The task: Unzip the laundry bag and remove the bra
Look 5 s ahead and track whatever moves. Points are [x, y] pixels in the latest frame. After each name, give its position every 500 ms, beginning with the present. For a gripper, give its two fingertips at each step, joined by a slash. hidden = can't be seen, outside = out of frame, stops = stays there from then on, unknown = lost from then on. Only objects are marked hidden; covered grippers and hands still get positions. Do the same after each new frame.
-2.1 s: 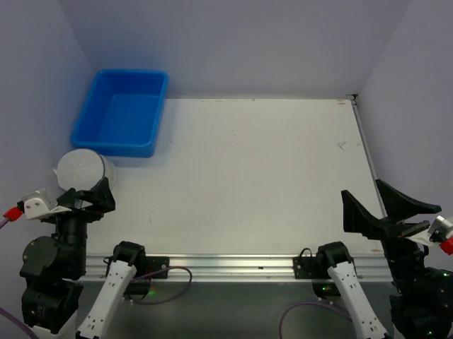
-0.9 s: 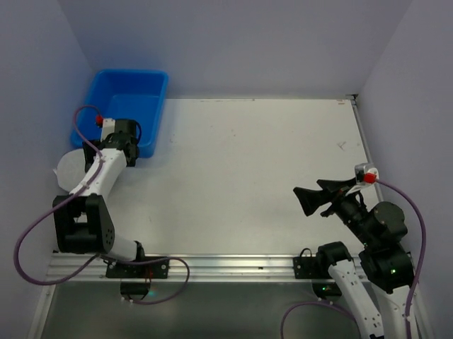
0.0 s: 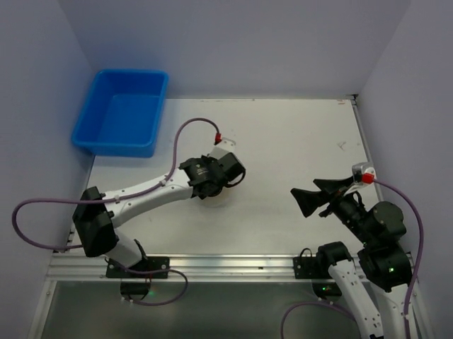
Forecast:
white mesh laundry bag: [214, 185] [259, 194] [253, 187] [250, 187] [243, 185] [235, 181] [230, 186] [234, 186] stops
robot's left gripper: [204, 177]/[205, 177] [232, 179]/[258, 190] [223, 183]/[247, 186] [227, 180]/[250, 180] [208, 184]/[229, 181] [204, 159]/[227, 157] [206, 166]/[227, 165] [206, 167]/[228, 168] [213, 175]/[232, 178] [227, 182]/[227, 182] [239, 181]/[239, 181]
robot's right gripper: [293, 187]/[313, 179] [289, 177]/[309, 177] [273, 180]/[291, 186] [248, 194]/[267, 198] [240, 197]/[260, 200] [258, 187]/[279, 191] [242, 189]/[258, 192] [254, 191]/[258, 193] [252, 189]/[257, 190] [253, 181]/[261, 182] [241, 193]/[247, 191]

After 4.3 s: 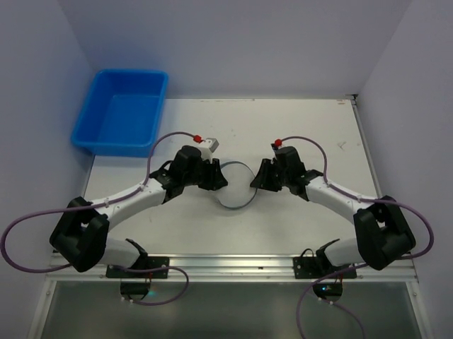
white mesh laundry bag: [235, 185] [234, 184] [233, 183] [233, 182] [233, 182] [227, 183] stops
robot's left gripper: [221, 181]/[227, 183] [234, 181]/[234, 181] [236, 175]/[236, 175] [235, 172]/[235, 172] [234, 171]/[234, 171] [226, 173]/[226, 173] [226, 174]/[226, 174] [226, 172]/[226, 172] stops
robot's right gripper: [251, 185]/[257, 186] [249, 179]/[258, 177] [236, 202]/[240, 200] [235, 193]/[241, 192] [239, 188]/[241, 188] [251, 189]/[251, 189] [232, 202]/[239, 198] [227, 191]/[236, 187] [228, 185]/[234, 183] [234, 181]/[234, 181] [245, 190]/[245, 190]

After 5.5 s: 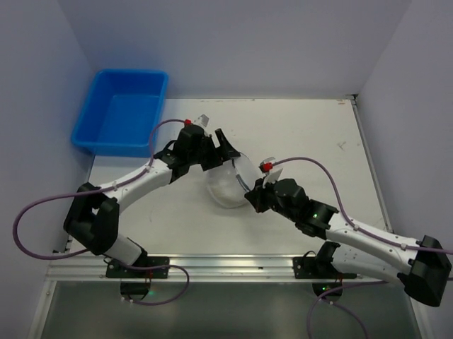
white mesh laundry bag: [231, 181] [223, 179] [215, 177] [218, 176] [225, 177] [228, 175] [229, 172] [231, 170] [234, 171] stops
robot's left gripper: [223, 162]/[239, 155] [201, 174]/[218, 164] [204, 188]/[213, 181] [212, 181]/[212, 181] [205, 177]/[205, 177] [215, 156]/[216, 156] [195, 156]/[214, 147] [216, 179]/[222, 176] [216, 175]/[216, 175] [210, 152]/[227, 147] [211, 173]/[226, 167]
robot's right gripper: [246, 195]/[246, 195] [222, 189]/[222, 189] [218, 190]/[218, 190] [226, 193]/[226, 193] [244, 184]/[244, 184] [242, 188]/[242, 188] [227, 187]/[227, 187] [223, 184]/[223, 184] [257, 183]/[257, 183] [233, 188]/[233, 188] [221, 185]/[221, 185]

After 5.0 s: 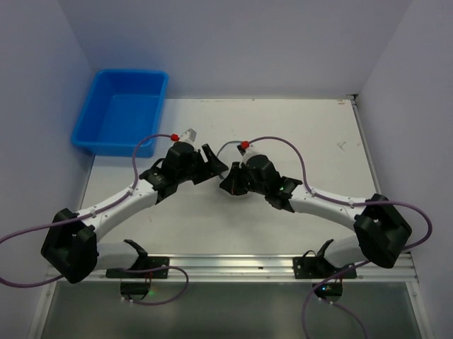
white mesh laundry bag: [236, 168] [233, 169] [231, 173] [230, 171] [226, 171] [227, 176] [220, 183] stops
robot's left gripper: [213, 174]/[226, 167] [216, 173]/[216, 173] [211, 174]/[211, 174] [205, 160]/[224, 153] [215, 177]/[220, 174] [217, 179]/[217, 179] [198, 198]/[214, 191] [188, 184]/[204, 177] [185, 188]/[201, 181] [196, 184]/[210, 178] [204, 184]/[204, 184]
robot's right gripper: [221, 185]/[221, 185] [236, 189]/[236, 189] [255, 182]/[255, 182] [235, 189]/[235, 189] [225, 188]/[225, 188] [245, 184]/[245, 184] [251, 182]/[264, 180] [236, 168]/[248, 166] [239, 189]/[248, 189] stops

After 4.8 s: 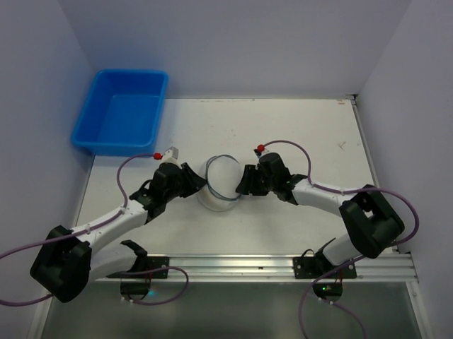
white mesh laundry bag: [219, 184] [220, 184] [219, 184] [220, 185] [227, 187] [235, 194] [236, 194] [238, 194] [239, 189] stops
robot's left gripper: [200, 184]/[206, 181] [206, 184]/[206, 184] [207, 180]/[207, 180] [209, 181]/[209, 181] [205, 186]/[205, 186] [203, 196]/[203, 196] [203, 196]/[203, 196] [204, 194]/[204, 194] [191, 174]/[209, 170] [218, 180]/[236, 180] [218, 184]/[233, 185]
robot's right gripper: [236, 190]/[245, 190] [222, 178]/[236, 173] [213, 187]/[220, 182] [215, 182]/[216, 181] [259, 170]/[259, 170] [266, 190]/[283, 192] [231, 176]/[244, 172] [231, 175]/[233, 174] [238, 168]/[238, 168] [238, 173]/[238, 173] [238, 174]/[238, 174]

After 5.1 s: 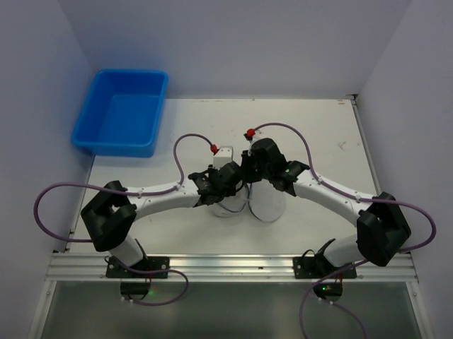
white mesh laundry bag: [240, 191] [242, 192] [239, 198] [239, 201] [238, 201] [239, 202] [238, 203] [238, 202] [240, 202] [240, 203] [237, 207]
white bra: [229, 191] [230, 189] [225, 164] [172, 83] [137, 74] [133, 90] [137, 116] stops
robot's left gripper: [221, 185]/[231, 185] [227, 182]/[227, 182] [212, 157]/[212, 157] [152, 65]/[152, 65] [112, 36]/[112, 36] [127, 69]/[127, 69] [121, 105]/[134, 93] [166, 105]/[185, 98] [233, 171]/[242, 172] [212, 187]/[227, 187] [208, 195]/[225, 196]
robot's right gripper: [238, 174]/[238, 174] [241, 177]/[241, 177] [244, 177]/[244, 177] [246, 184]/[246, 184] [243, 185]/[243, 185] [242, 186]/[242, 186] [242, 188]/[242, 188] [242, 184]/[242, 184] [243, 182]/[243, 182] [244, 182]/[244, 182] [237, 189]/[237, 189]

